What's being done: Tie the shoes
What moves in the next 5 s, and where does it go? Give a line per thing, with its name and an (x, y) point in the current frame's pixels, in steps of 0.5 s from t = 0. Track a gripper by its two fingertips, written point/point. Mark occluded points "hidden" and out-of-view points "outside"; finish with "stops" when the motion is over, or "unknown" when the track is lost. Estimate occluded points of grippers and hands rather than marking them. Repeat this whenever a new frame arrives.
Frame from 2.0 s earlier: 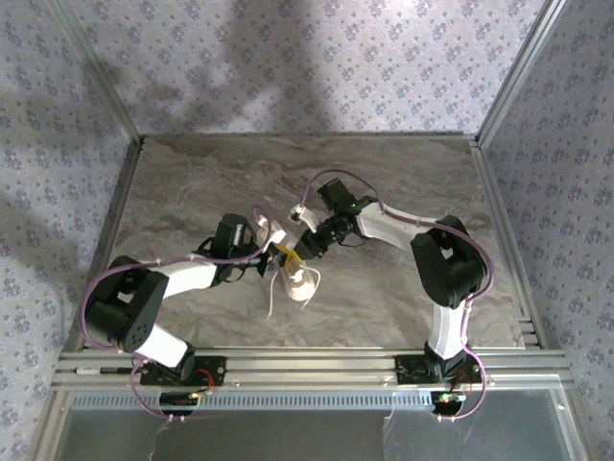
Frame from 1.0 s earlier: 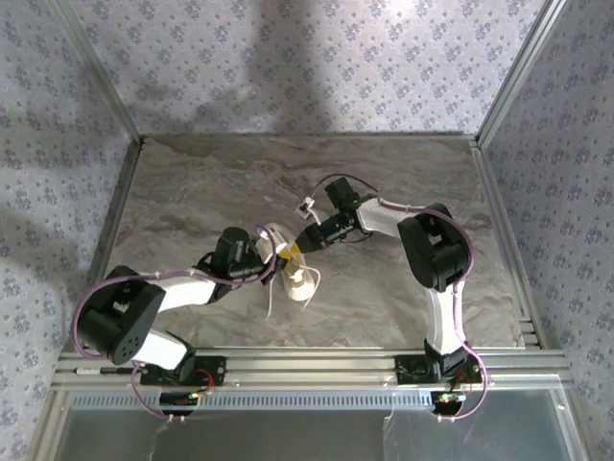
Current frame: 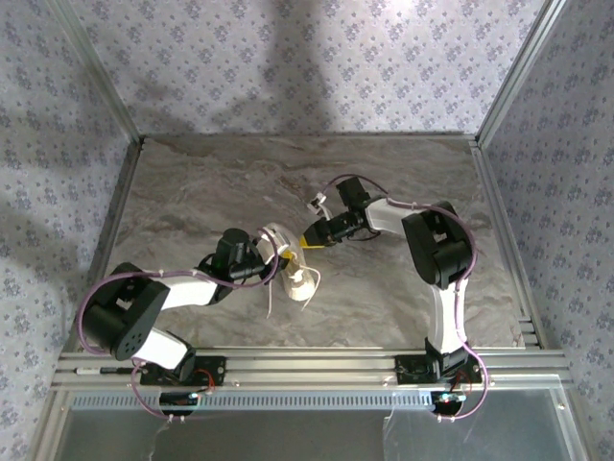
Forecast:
robot's left gripper: (291, 254)/(291, 255) (291, 254)/(291, 254) (291, 253)/(291, 253) (292, 254)/(293, 255) (292, 253)/(292, 254) (289, 256)/(290, 257) (290, 255)/(290, 256) (291, 255)/(291, 255) (291, 255)/(291, 255) (290, 254)/(291, 255) (282, 246)/(290, 257)
robot's right gripper: (300, 245)/(302, 245) (294, 249)/(296, 250) (293, 252)/(295, 253) (292, 253)/(293, 254) (297, 250)/(297, 250) (297, 249)/(297, 249) (293, 249)/(295, 249) (293, 251)/(295, 251) stops

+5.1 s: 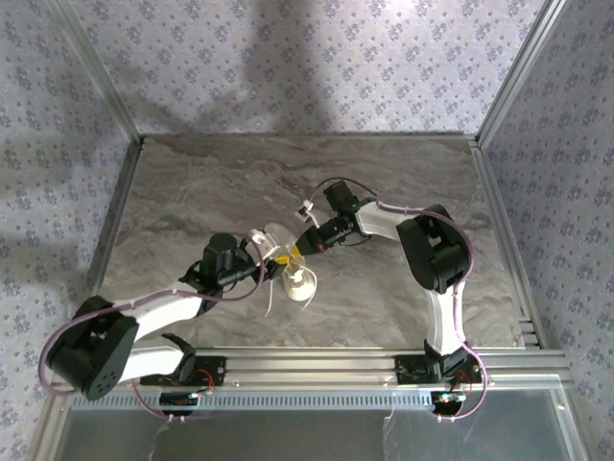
robot's left gripper: (277, 243)/(287, 257) (247, 238)/(262, 245) (262, 245)/(275, 250) (283, 251)/(283, 251) (301, 267)/(301, 267) (314, 259)/(314, 259) (321, 260)/(321, 260) (315, 251)/(325, 260) (282, 233)/(296, 241) (245, 249)/(259, 244) (261, 260)/(272, 251)
robot's right gripper: (293, 254)/(293, 254) (292, 255)/(292, 255) (292, 254)/(292, 254) (291, 249)/(291, 249) (276, 249)/(276, 249) (267, 248)/(267, 248) (266, 248)/(266, 248) (261, 244)/(265, 240) (285, 220)/(294, 216) (317, 263)/(333, 267) (311, 249)/(326, 258)

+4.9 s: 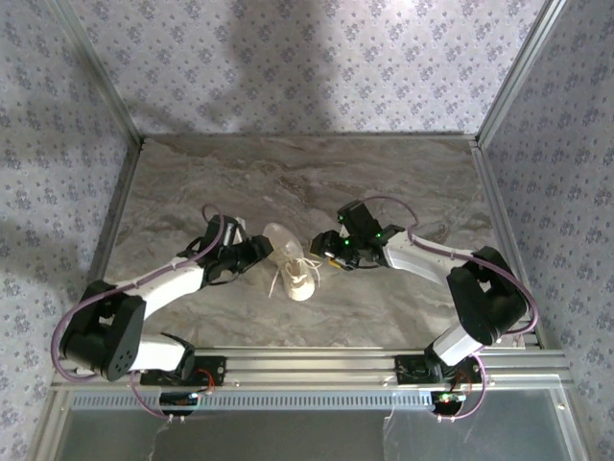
robot's left gripper: (258, 258)/(271, 248) (268, 261)/(279, 250) (273, 257)/(276, 254) (265, 257)/(265, 257) (260, 262)/(260, 262) (257, 272)/(257, 272) (254, 275)/(254, 275) (251, 277)/(251, 277) (221, 263)/(235, 256) (227, 265)/(239, 261) (223, 236)/(241, 234)
robot's right gripper: (313, 252)/(328, 260) (304, 252)/(320, 262) (307, 258)/(311, 260) (309, 249)/(309, 249) (315, 246)/(315, 246) (319, 253)/(319, 253) (320, 253)/(320, 253) (320, 253)/(320, 253) (325, 221)/(342, 221) (332, 227)/(350, 224) (353, 223)/(375, 219)

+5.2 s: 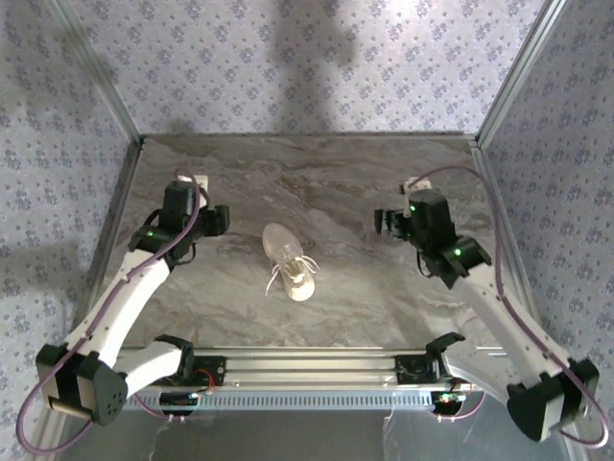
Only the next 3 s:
robot's left gripper: (193, 212)/(221, 212) (165, 252)/(201, 251) (171, 243)/(206, 243) (179, 223)/(212, 223) stops
robot's right gripper: (383, 212)/(417, 208) (434, 243)/(470, 255) (429, 243)/(464, 254) (420, 228)/(453, 233) (408, 220)/(440, 221) stops

